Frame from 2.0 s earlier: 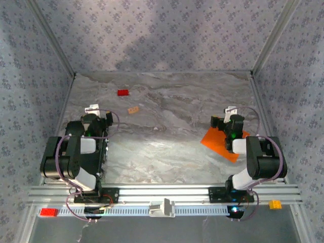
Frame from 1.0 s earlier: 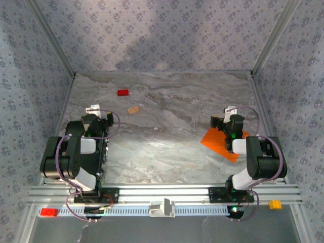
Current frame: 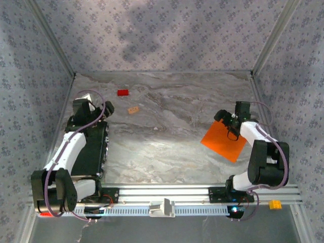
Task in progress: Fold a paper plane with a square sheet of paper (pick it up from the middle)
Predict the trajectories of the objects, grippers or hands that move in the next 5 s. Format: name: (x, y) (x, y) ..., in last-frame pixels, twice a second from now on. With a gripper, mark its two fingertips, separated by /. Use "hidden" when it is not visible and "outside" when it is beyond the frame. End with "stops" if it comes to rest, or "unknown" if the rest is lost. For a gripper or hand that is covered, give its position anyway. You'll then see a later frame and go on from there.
orange square sheet of paper: (225, 139) (213, 138) (190, 138) (177, 139) (166, 140) stops
robot's left gripper: (95, 113)/(110, 106) (114, 118)/(129, 112) (122, 123)/(137, 118) (127, 127)/(142, 123) (132, 130)/(146, 126) (151, 131)/(165, 130) (154, 136)/(169, 138) (156, 137)/(171, 139) stops
robot's right gripper: (218, 117)/(231, 128) (205, 122)/(217, 132) (167, 124)/(180, 131) (174, 127)/(185, 134) (164, 126)/(174, 135) (180, 117)/(190, 128) (190, 124)/(201, 136) stops

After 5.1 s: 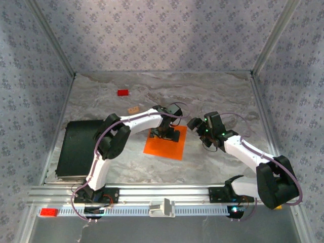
orange square sheet of paper: (166, 141) (166, 140) (166, 140) (166, 140) (166, 138) (171, 132) (181, 130) (178, 135) (176, 137) (174, 137) (172, 137)
robot's left gripper: (157, 138)/(173, 141) (156, 138)/(173, 142) (157, 138)/(173, 142) (158, 138)/(172, 141) (161, 138)/(169, 140) (166, 133)/(172, 132) (176, 131)/(180, 128) (171, 137)/(177, 134) (168, 138)/(176, 136) (164, 137)/(172, 136) (163, 137)/(170, 136)
robot's right gripper: (190, 125)/(201, 137) (191, 125)/(202, 137) (191, 125)/(202, 137) (191, 125)/(202, 137) (191, 126)/(202, 138) (194, 125)/(205, 137) (197, 125)/(208, 138) (196, 126)/(207, 139) (194, 127)/(205, 139) stops

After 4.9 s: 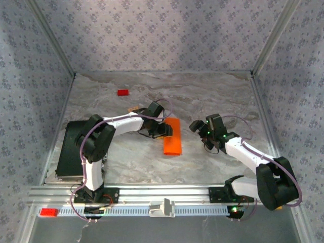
robot's right gripper: (192, 128)/(203, 140) (192, 127)/(203, 139) (192, 127)/(203, 139) (192, 127)/(203, 139) (192, 127)/(203, 139) (192, 127)/(203, 139) (192, 128)/(203, 140) (186, 129)/(195, 138) (178, 136)/(178, 136) (175, 138)/(175, 138) (175, 137)/(176, 137)

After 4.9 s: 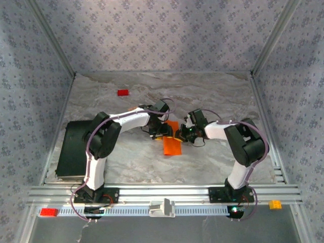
robot's left gripper: (161, 138)/(169, 137) (167, 125)/(168, 125) (172, 129)/(172, 129) (167, 136)/(167, 136) (167, 128)/(167, 128) (166, 130)/(166, 130) (166, 126)/(166, 126) (164, 125)/(164, 125) (161, 120)/(161, 120) (165, 124)/(165, 124) (166, 136)/(166, 136)

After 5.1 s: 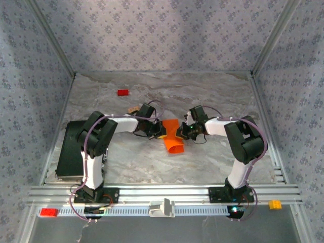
robot's left gripper: (166, 136)/(166, 135) (168, 135)/(169, 134) (167, 141)/(167, 141) (168, 141)/(169, 140) (167, 145)/(168, 145) (168, 141)/(168, 141) (168, 147)/(168, 147) (168, 147)/(168, 147) (170, 147)/(170, 147) (169, 151)/(169, 151) (167, 154)/(168, 154)

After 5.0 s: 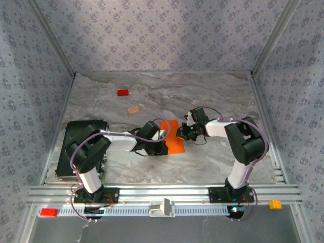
robot's left gripper: (167, 154)/(168, 154) (164, 150)/(165, 150) (165, 127)/(166, 126) (168, 122)/(169, 122) stops
robot's right gripper: (177, 136)/(177, 136) (177, 136)/(177, 136) (186, 138)/(186, 139) (183, 146)/(186, 148) (181, 148)/(185, 150) (181, 149)/(185, 151) (180, 147)/(183, 149) (182, 150)/(185, 152) stops

